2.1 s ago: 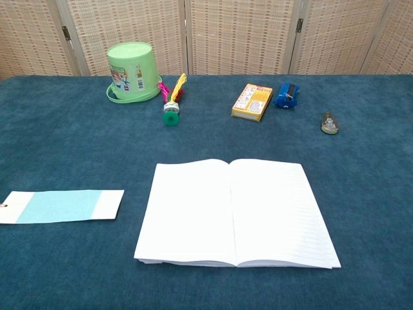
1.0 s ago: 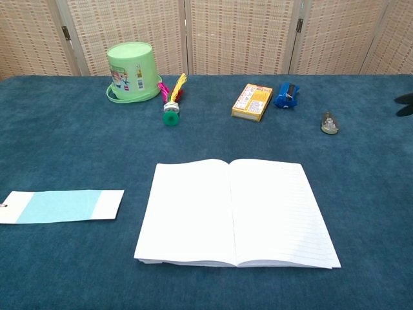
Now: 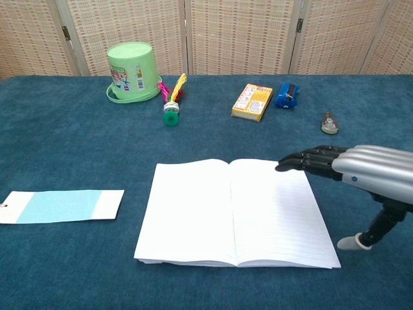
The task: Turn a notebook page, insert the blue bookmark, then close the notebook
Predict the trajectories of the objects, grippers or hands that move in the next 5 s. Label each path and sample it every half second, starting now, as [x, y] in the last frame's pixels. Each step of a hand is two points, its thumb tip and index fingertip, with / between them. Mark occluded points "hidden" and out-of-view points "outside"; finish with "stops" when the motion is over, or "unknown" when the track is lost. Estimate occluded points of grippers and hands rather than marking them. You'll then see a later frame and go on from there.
white lined notebook: [234, 213] [234, 213] [228, 212] [205, 206] [186, 201] [178, 198] [172, 198] [183, 200] [245, 200] [237, 213] [231, 217]
blue and white bookmark: [58, 206] [58, 206] [58, 206] [56, 205] [50, 202] stops
right robot hand: [339, 244]/[276, 169] [341, 232]/[288, 164] [322, 230]/[272, 163] [295, 226]/[247, 158] [270, 223]/[224, 157] [250, 219]/[218, 177] [231, 215]/[217, 208] [236, 207]/[223, 196] [294, 185]/[283, 180] [241, 185]/[232, 183] [204, 203]/[192, 200]

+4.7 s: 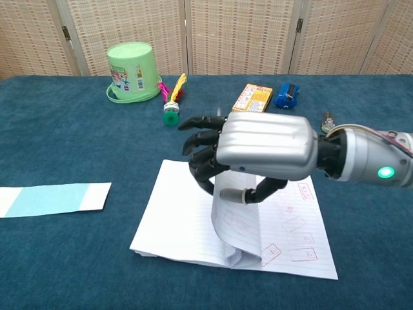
right robot hand: [221, 194]/[214, 194] [192, 210]/[177, 204] [172, 195]/[89, 147] [256, 172]/[192, 112] [233, 192]/[169, 136] [215, 183]/[149, 121] [198, 179]/[130, 117] [180, 179]/[120, 136] [185, 172]/[133, 145] [246, 174]/[192, 145] [300, 184]/[239, 137]

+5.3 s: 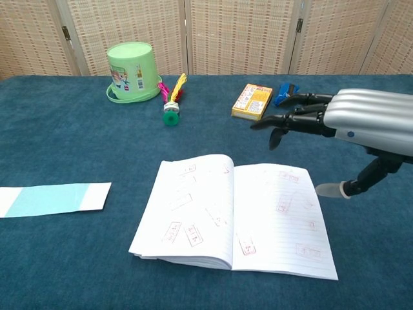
left robot hand: outside outside outside outside outside [0, 161]/[23, 113] [41, 205]/[80, 162] [51, 212]/[84, 172] [43, 220]/[75, 179] [45, 224]/[74, 185] [54, 222]/[77, 188]
right robot hand: [317, 190]/[252, 127] [305, 229]/[242, 178] [264, 225]/[208, 180] [253, 220]/[201, 179] [286, 178]/[231, 127] [388, 136]/[333, 74] [403, 138]/[350, 73] [407, 142]/[355, 78] [408, 145]/[356, 81] [409, 144]/[358, 79] [412, 144]/[361, 78]

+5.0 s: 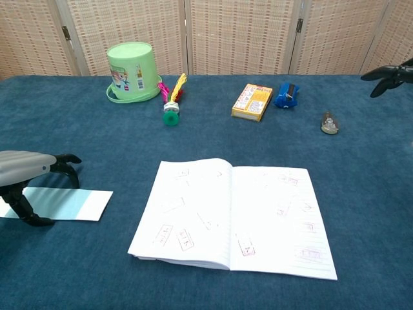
blue and white bookmark: [50, 203] [53, 203] [62, 186] [98, 157] [166, 142] [197, 128] [227, 158] [258, 204] [256, 213] stops
left robot hand: [54, 222]/[77, 188] [57, 222]/[81, 188] [64, 206]/[89, 172] [94, 179]/[125, 145] [153, 165]/[192, 132] [187, 148]/[220, 119] [215, 174]/[252, 145] [240, 216]/[289, 185] [196, 177]/[241, 123] [105, 138]/[134, 82] [56, 138]/[85, 79]
right robot hand: [412, 144]/[361, 78] [412, 144]/[365, 77] [412, 130]/[372, 62] [412, 103]/[386, 33] [412, 84]/[399, 14] [412, 82]/[404, 11] [412, 87]/[405, 16] [412, 92]/[405, 23] [412, 90]/[391, 19] [390, 150]/[331, 79] [285, 200]/[228, 152]

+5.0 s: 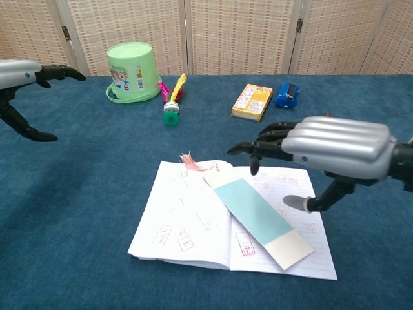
blue and white bookmark: [256, 214] [256, 214] [256, 214] [264, 212] [265, 212] [265, 212] [265, 212] [261, 211] [253, 209] [249, 209] [249, 209]
left robot hand: [56, 138]/[85, 79] [30, 145]/[58, 82] [20, 150]/[48, 86] [17, 155]/[47, 90] [15, 159]/[47, 95] [15, 161]/[48, 95] [14, 164]/[47, 97] [10, 166]/[43, 101] [5, 168]/[38, 103] [3, 170]/[36, 104] [2, 171]/[35, 105]
right robot hand: [285, 200]/[228, 152] [241, 211]/[188, 172] [226, 205]/[178, 170] [243, 196]/[196, 161] [265, 184]/[219, 146] [295, 214]/[235, 160] [309, 234]/[243, 174] [301, 245]/[233, 187] [284, 244]/[216, 186] [275, 218]/[217, 168] [265, 180]/[224, 149]

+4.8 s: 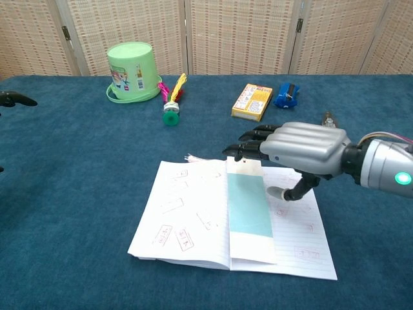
blue and white bookmark: [249, 209] [249, 209] [251, 211] [255, 218] [256, 218] [256, 218] [256, 218] [255, 218] [254, 216] stops
left robot hand: [3, 170]/[36, 104] [0, 172]/[33, 107] [0, 172]/[32, 107] [1, 172]/[34, 107] [1, 172]/[35, 107] [0, 171]/[33, 105] [0, 171]/[31, 105] [0, 174]/[29, 108] [0, 176]/[27, 110] [0, 174]/[24, 108] [5, 165]/[33, 97]
right robot hand: [268, 190]/[223, 152] [261, 165]/[225, 143] [261, 172]/[225, 152] [263, 175]/[227, 152] [265, 177]/[224, 149] [258, 232]/[200, 179] [253, 271]/[184, 203] [248, 280]/[178, 214] [241, 278]/[172, 214] [250, 263]/[181, 199] [304, 221]/[236, 152]

